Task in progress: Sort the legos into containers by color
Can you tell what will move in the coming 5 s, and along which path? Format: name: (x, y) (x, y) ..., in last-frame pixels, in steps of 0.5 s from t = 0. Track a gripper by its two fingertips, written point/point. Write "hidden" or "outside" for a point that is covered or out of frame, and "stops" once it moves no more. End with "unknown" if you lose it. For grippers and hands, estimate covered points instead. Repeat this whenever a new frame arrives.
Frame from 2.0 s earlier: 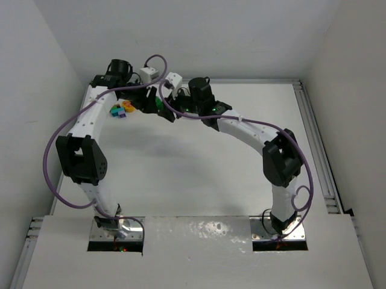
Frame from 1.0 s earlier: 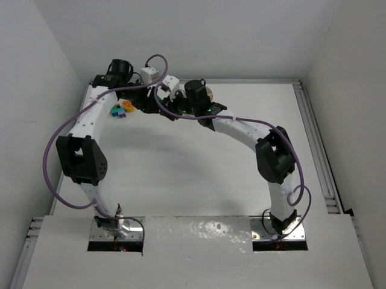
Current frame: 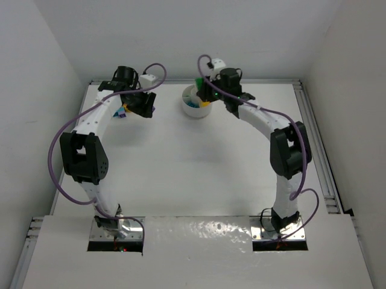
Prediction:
green lego brick: (200, 84) (206, 71) (193, 79) (191, 95) (205, 99) (211, 98) (211, 96) (210, 94) (208, 91) (209, 85) (210, 78)
robot's right gripper: (198, 93)/(203, 92) (205, 80)/(211, 79) (194, 87)/(200, 86) (187, 103)/(192, 101) (209, 105)/(214, 104) (211, 114)/(216, 113) (214, 112)/(219, 112) (207, 104)/(213, 103) (204, 100)/(209, 101) (206, 94)/(211, 95) (206, 87)/(211, 88)

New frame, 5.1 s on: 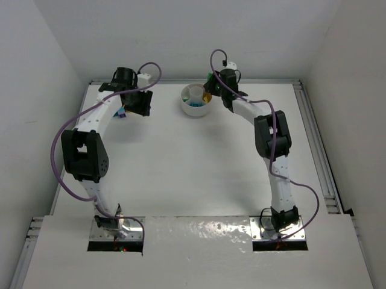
green lego brick: (210, 78) (210, 72) (177, 70) (180, 85) (182, 88) (183, 89) (183, 87) (182, 85) (183, 89) stops
robot's right gripper: (206, 85)/(211, 87) (206, 81)/(211, 81) (173, 80)/(178, 80) (177, 94)/(182, 95) (178, 94)/(183, 95) (179, 99)/(184, 100) (179, 96)/(184, 97) (178, 92)/(182, 93) (179, 97)/(184, 98) stops

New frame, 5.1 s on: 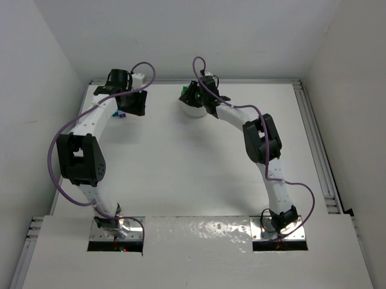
robot's right gripper: (182, 99)/(186, 100) (182, 99)/(187, 101) (186, 98)/(191, 99) (197, 98)/(202, 95) (194, 100)/(198, 96) (196, 102)/(200, 97) (190, 106)/(194, 102) (190, 105)/(195, 102) (190, 105)/(196, 100) (188, 104)/(196, 98) (178, 93)/(189, 88)

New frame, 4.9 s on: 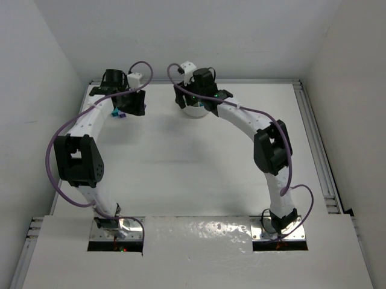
purple lego brick: (144, 107) (152, 107) (157, 102) (157, 102) (156, 100) (157, 101) (163, 102) (204, 92) (207, 103) (210, 112) (212, 113)
robot's left gripper: (135, 110)/(144, 113) (144, 105)/(150, 113) (148, 98)/(154, 107) (149, 96)/(155, 105) (149, 94)/(155, 104) (149, 94)/(155, 104) (144, 92)/(160, 109) (139, 108)/(158, 118) stops
robot's right gripper: (177, 100)/(188, 93) (174, 90)/(185, 90) (159, 100)/(169, 101) (153, 92)/(162, 95) (152, 93)/(158, 95) (149, 93)/(154, 95) (160, 98)/(165, 99) (204, 88)/(210, 89) (207, 106)/(214, 105) (208, 108)/(215, 108) (210, 108)/(216, 108)

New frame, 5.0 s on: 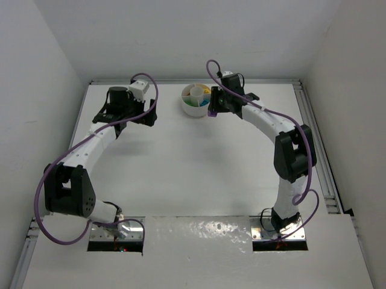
green lego brick: (191, 102) (191, 102) (191, 102) (192, 103) (196, 103) (198, 103) (198, 103) (198, 103) hidden hidden hidden
purple lego brick: (212, 113) (213, 109) (211, 97) (208, 97) (208, 95) (207, 89) (191, 84) hidden hidden hidden hidden
robot's left gripper: (138, 110)/(157, 117) (138, 109)/(157, 116) (134, 109)/(154, 115) (132, 109)/(152, 115) (131, 109)/(152, 115) (130, 109)/(151, 114) (130, 109)/(151, 114) (127, 112)/(149, 117) stops
robot's right gripper: (210, 108)/(216, 108) (210, 107)/(216, 107) (210, 91)/(216, 92) (208, 92)/(214, 94) (209, 86)/(214, 88) (209, 80)/(215, 81) (198, 72)/(204, 72) (184, 86)/(190, 84) (185, 92)/(190, 90) (185, 97)/(190, 95) (187, 115)/(192, 113)

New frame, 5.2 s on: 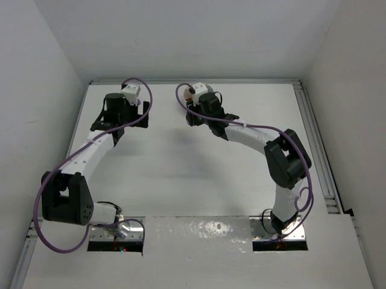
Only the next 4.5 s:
purple lego brick: hidden hidden hidden hidden (188, 121) (188, 121) (188, 121) (191, 119) (193, 116) (198, 108)
robot's left gripper: (126, 113)/(148, 117) (126, 113)/(148, 117) (128, 112)/(149, 116) (129, 99)/(150, 103) (125, 83)/(146, 90) (123, 93)/(143, 102) (125, 92)/(145, 102) (127, 92)/(147, 101) (126, 94)/(147, 100) (117, 104)/(139, 109)
robot's right gripper: (187, 117)/(193, 114) (188, 118)/(193, 115) (188, 117)/(194, 115) (187, 116)/(193, 114) (186, 115)/(191, 113) (186, 115)/(192, 113) (187, 115)/(193, 113) (189, 114)/(194, 112) (191, 112)/(196, 110) (196, 102)/(202, 100)

